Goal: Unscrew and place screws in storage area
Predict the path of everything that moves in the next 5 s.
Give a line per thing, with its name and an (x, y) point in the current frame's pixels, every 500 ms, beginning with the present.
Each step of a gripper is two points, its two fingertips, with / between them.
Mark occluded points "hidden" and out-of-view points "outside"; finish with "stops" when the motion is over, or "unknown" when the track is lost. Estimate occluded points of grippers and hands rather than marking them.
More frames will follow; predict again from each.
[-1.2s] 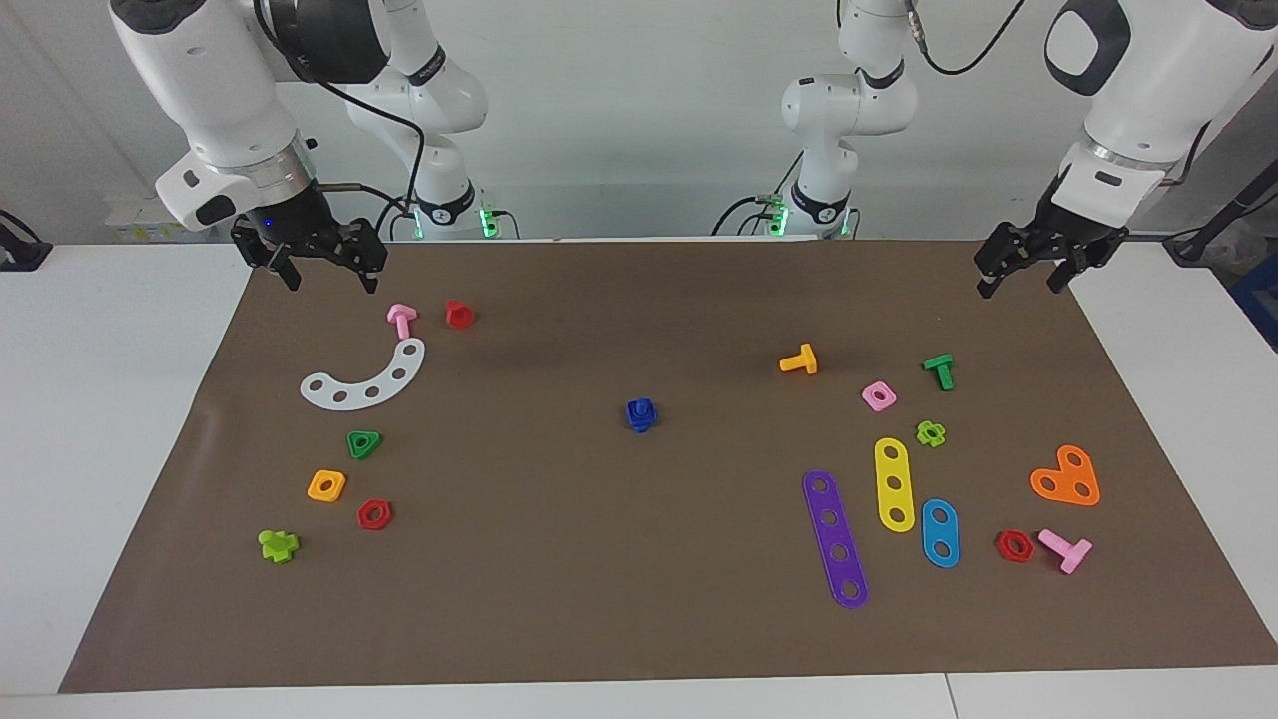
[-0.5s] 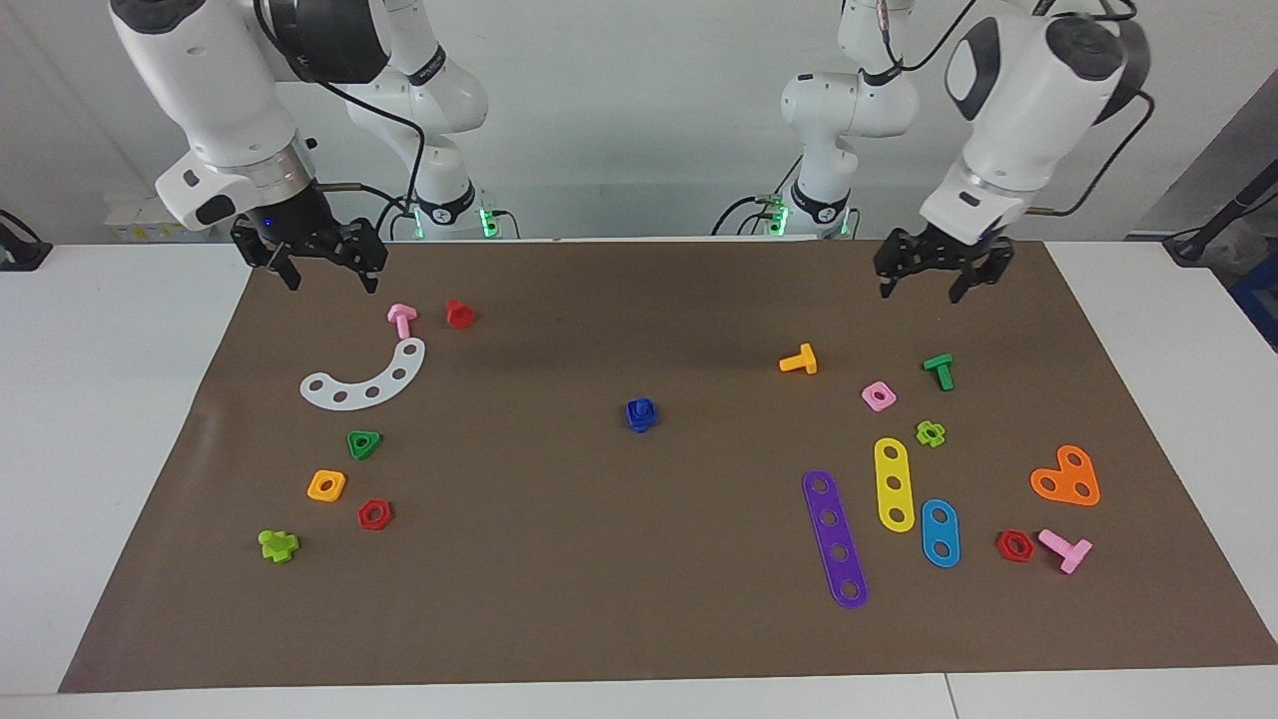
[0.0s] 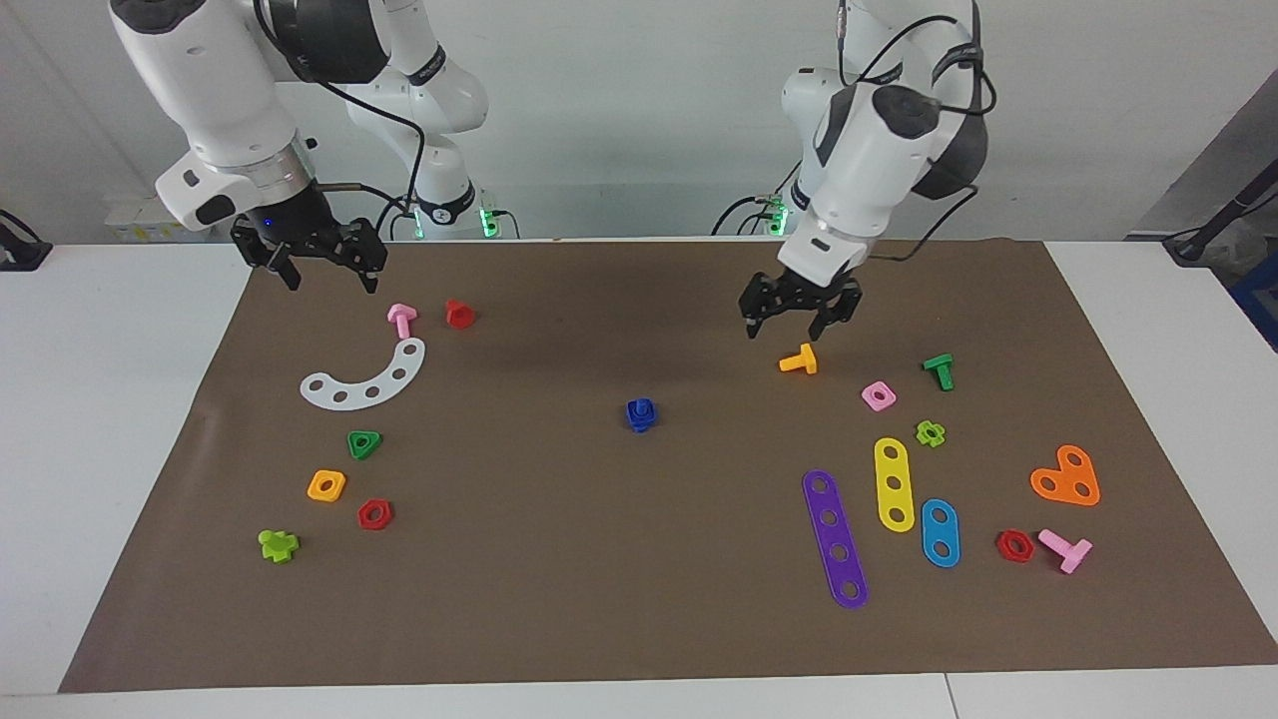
blue square nut: (641, 411) (641, 411) (641, 411) (641, 411) (642, 410) (643, 409) (653, 405) (734, 406) (810, 419) (825, 419) (825, 419)
robot's left gripper: (723, 352)/(778, 353) (637, 397)/(691, 396) (620, 418)/(669, 419) (626, 417)/(669, 418) (623, 412)/(659, 413) (629, 414)/(655, 414) (631, 389)/(658, 388) (740, 408)/(767, 405) (816, 418)/(841, 418) (819, 414)/(864, 414) (927, 353)/(981, 351)
robot's right gripper: (299, 285)/(371, 288) (299, 285)/(371, 288) (299, 285)/(371, 288) (299, 285)/(371, 288) (299, 285)/(371, 288) (299, 285)/(371, 288) (300, 285)/(371, 287) (347, 301)/(417, 303) (501, 349)/(562, 355) (584, 385)/(639, 389) (613, 410)/(658, 411)

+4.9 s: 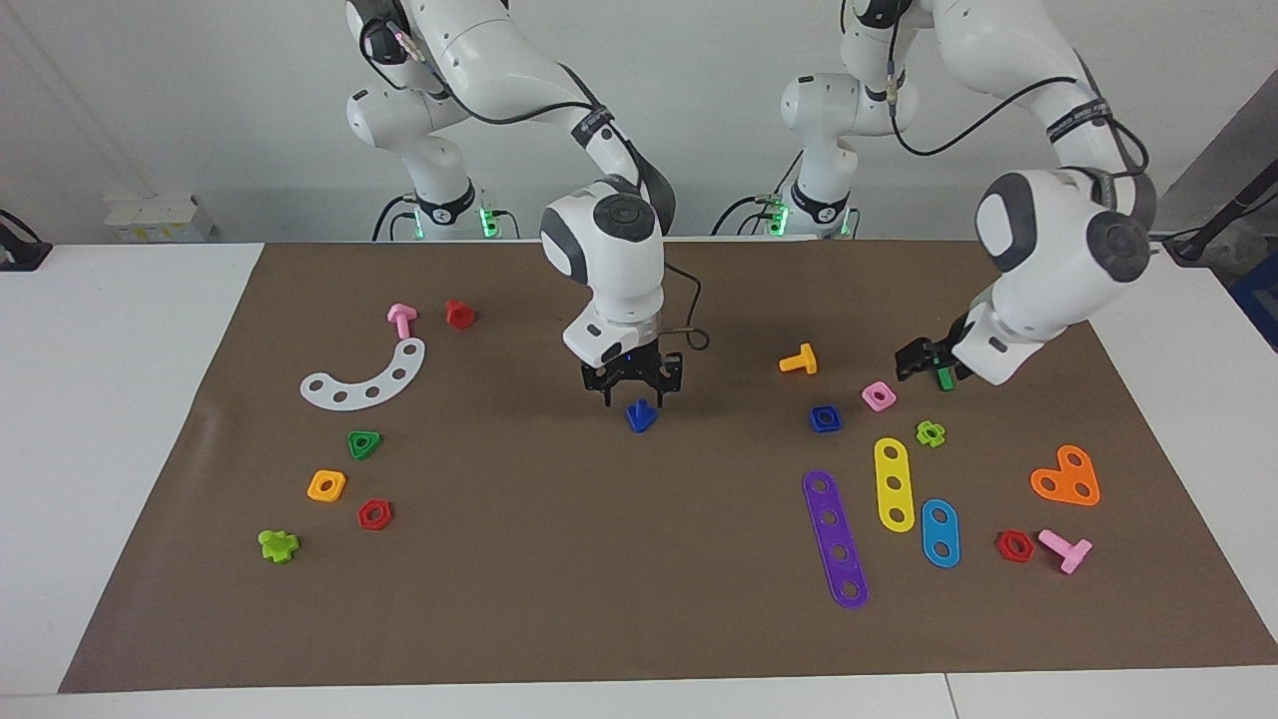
blue triangle-head screw: (641, 417) (641, 418) (638, 419) (602, 437) (448, 477) (427, 471) (419, 461) stops
robot's left gripper: (910, 367)/(964, 365) (958, 298)/(1016, 294) (993, 281)/(1058, 273) (990, 286)/(1057, 279) (989, 286)/(1055, 279) (986, 286)/(1052, 280) stops
robot's right gripper: (610, 404)/(656, 405) (623, 413)/(657, 413) (633, 415)/(644, 415) (555, 449)/(566, 451) (436, 471)/(448, 473) (407, 460)/(419, 461) (379, 452)/(427, 455) (323, 370)/(389, 377) (298, 279)/(370, 286) (299, 266)/(372, 273) (308, 266)/(381, 273)

